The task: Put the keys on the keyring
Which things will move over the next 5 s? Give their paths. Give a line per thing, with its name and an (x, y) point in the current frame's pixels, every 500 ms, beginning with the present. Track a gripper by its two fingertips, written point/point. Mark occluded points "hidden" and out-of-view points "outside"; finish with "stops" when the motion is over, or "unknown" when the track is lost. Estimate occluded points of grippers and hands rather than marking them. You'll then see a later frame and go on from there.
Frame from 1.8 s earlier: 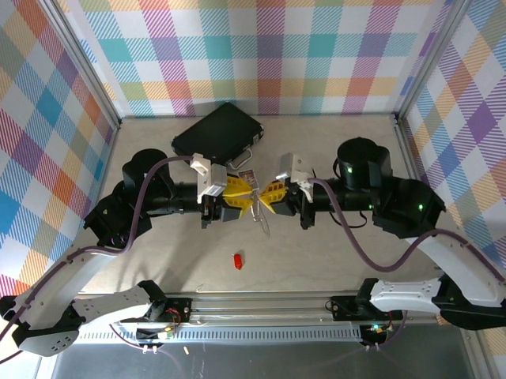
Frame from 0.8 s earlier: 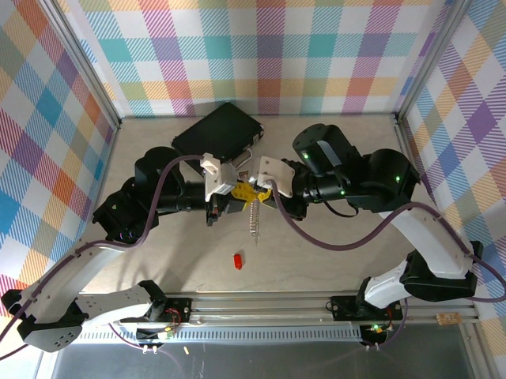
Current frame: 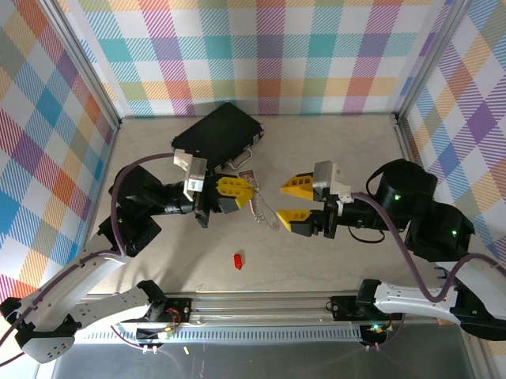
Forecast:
metal keyring plate with rings: (264, 210) (252, 219) (257, 206) (256, 205) (259, 217) (258, 221) (251, 219) (247, 210) (249, 209) (251, 213) (253, 215)
robot's left gripper: (252, 189)/(252, 190) (249, 191)/(249, 192) (252, 192)/(252, 193) (251, 195)/(251, 196) (250, 189)/(250, 195) (248, 196)/(248, 199) (245, 198)/(245, 198) (245, 189)/(245, 190) (246, 188)/(246, 189) (248, 195)/(248, 196) (252, 190)/(252, 191)
robot's right gripper: (275, 212)/(279, 191) (262, 205)/(264, 192) (255, 201)/(256, 192) (254, 197)/(254, 196) (255, 192)/(255, 191) (250, 197)/(250, 196) (248, 207)/(251, 190) (261, 216)/(267, 192) (250, 213)/(255, 194) (248, 209)/(253, 191) (261, 212)/(264, 195)

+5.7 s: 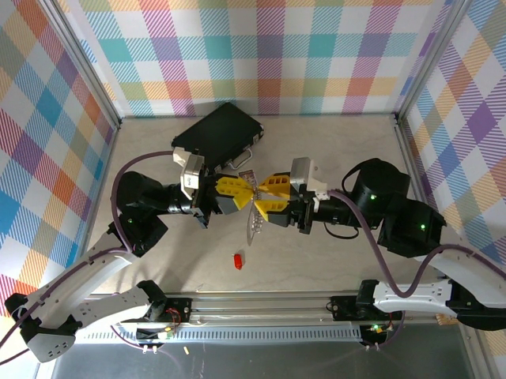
metal keyring plate with rings: (255, 217) (258, 220) (243, 213) (246, 213) (250, 212) (252, 209) (252, 211) (250, 214) (245, 223) (240, 214) (250, 217)
robot's left gripper: (252, 190)/(252, 191) (252, 193)/(252, 194) (244, 186)/(245, 196) (244, 200)/(244, 201) (246, 199)/(246, 199) (249, 192)/(249, 193) (247, 194)/(247, 194) (247, 194)/(247, 195) (246, 195)/(246, 196) (237, 190)/(238, 197) (237, 196)/(238, 202)
robot's right gripper: (255, 203)/(258, 189) (254, 195)/(254, 194) (246, 190)/(246, 190) (246, 201)/(246, 200) (251, 213)/(252, 199) (253, 207)/(256, 195) (254, 203)/(257, 188) (251, 202)/(253, 193) (249, 198)/(249, 198) (248, 197)/(248, 196) (246, 201)/(246, 200)

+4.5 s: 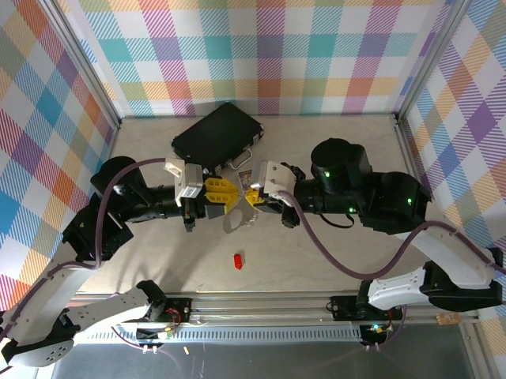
metal keyring plate with rings: (240, 214) (250, 217) (244, 220) (240, 222) (238, 224) (240, 223) (249, 222) (243, 226) (235, 220) (224, 214) (218, 213)
robot's left gripper: (237, 190)/(238, 197) (237, 196)/(238, 202) (238, 198)/(238, 204) (238, 201)/(239, 205) (239, 204)/(239, 205) (240, 202)/(240, 203) (242, 200)/(242, 201) (237, 205)/(237, 206) (230, 203)/(230, 204) (221, 194)/(221, 194) (204, 196)/(205, 196)
robot's right gripper: (248, 197)/(248, 196) (246, 201)/(246, 200) (244, 203)/(244, 203) (244, 205)/(244, 204) (243, 206)/(243, 205) (252, 218)/(255, 192) (269, 214)/(283, 180) (267, 210)/(290, 188) (258, 218)/(282, 203) (259, 229)/(282, 219) (250, 241)/(269, 233)

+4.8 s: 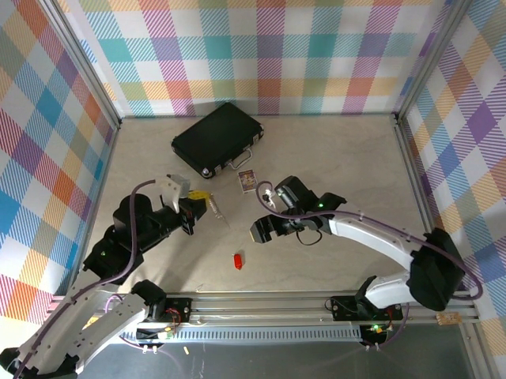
metal keyring plate with rings: (218, 211) (217, 217) (215, 222) (215, 226) (213, 228) (212, 230) (212, 231) (211, 232) (212, 233) (214, 232) (222, 230)
key with red tag: (239, 259) (239, 259) (239, 259) (239, 259) (239, 259) (239, 259) (239, 259) (240, 261) (241, 258) (245, 242) (258, 232)
robot's left gripper: (208, 194)/(208, 195) (209, 201)/(209, 201) (210, 206)/(210, 206) (211, 207)/(211, 208) (209, 209)/(210, 210) (208, 210)/(208, 211) (207, 212)/(207, 213) (205, 214)/(206, 215) (204, 214)/(205, 215) (206, 215)/(206, 215) (217, 211)/(217, 212)
robot's right gripper: (255, 235)/(276, 226) (242, 252)/(256, 240) (238, 256)/(245, 242) (236, 256)/(240, 244) (234, 260)/(236, 251) (236, 257)/(237, 252) (235, 257)/(236, 254) (235, 257)/(235, 256) (237, 255)/(237, 255) (243, 236)/(243, 236) (260, 223)/(260, 222)

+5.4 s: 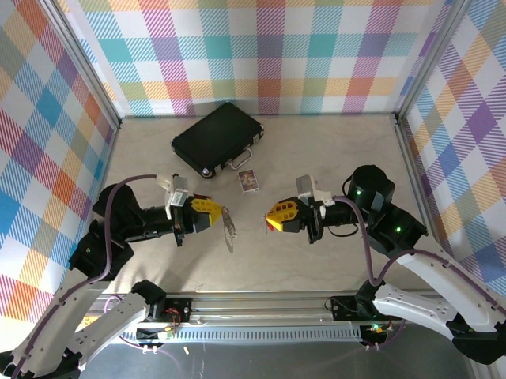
metal keyring plate with rings: (229, 228) (231, 225) (232, 221) (236, 223) (234, 224) (232, 221) (235, 219) (240, 219) stops
key with red tag: (268, 224) (262, 229) (255, 233) (256, 233) (254, 228) (253, 215) (252, 208) (250, 205) stops
robot's left gripper: (221, 208)/(221, 209) (224, 202)/(224, 202) (228, 197)/(228, 198) (229, 201)/(229, 201) (229, 202)/(229, 202) (228, 195)/(228, 196) (233, 191)/(233, 192) (238, 195)/(238, 195) stops
robot's right gripper: (268, 218)/(268, 218) (267, 220)/(267, 220) (257, 223)/(257, 222) (256, 226)/(256, 226) (252, 222)/(252, 222) (255, 206)/(255, 205) (252, 198)/(252, 197) stops

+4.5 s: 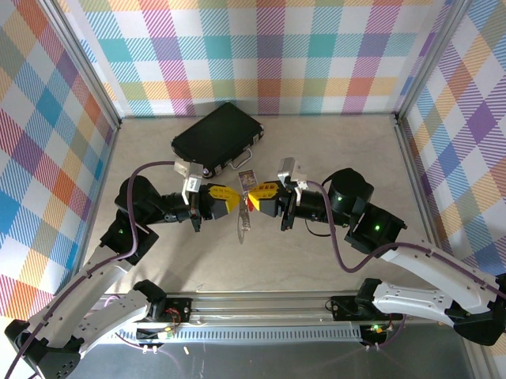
metal keyring plate with rings: (243, 219) (242, 219) (240, 215) (236, 207) (235, 205) (233, 205) (230, 205) (231, 204) (230, 204) (227, 205) (224, 205)
key with red tag: (248, 203) (247, 204) (250, 211) (260, 227) (265, 243) (268, 249) stops
robot's left gripper: (239, 197)/(239, 197) (239, 197)/(239, 198) (239, 195)/(239, 196) (230, 189)/(230, 190) (226, 186)/(226, 187) stops
robot's right gripper: (250, 195)/(250, 194) (249, 196)/(249, 196) (248, 199)/(248, 199) (264, 228)/(264, 227) (267, 240)/(267, 240) (268, 244)/(268, 244) (268, 232)/(277, 232) (266, 240)/(274, 239) (265, 248)/(272, 246) (266, 250)/(271, 248) (271, 250)/(273, 249)

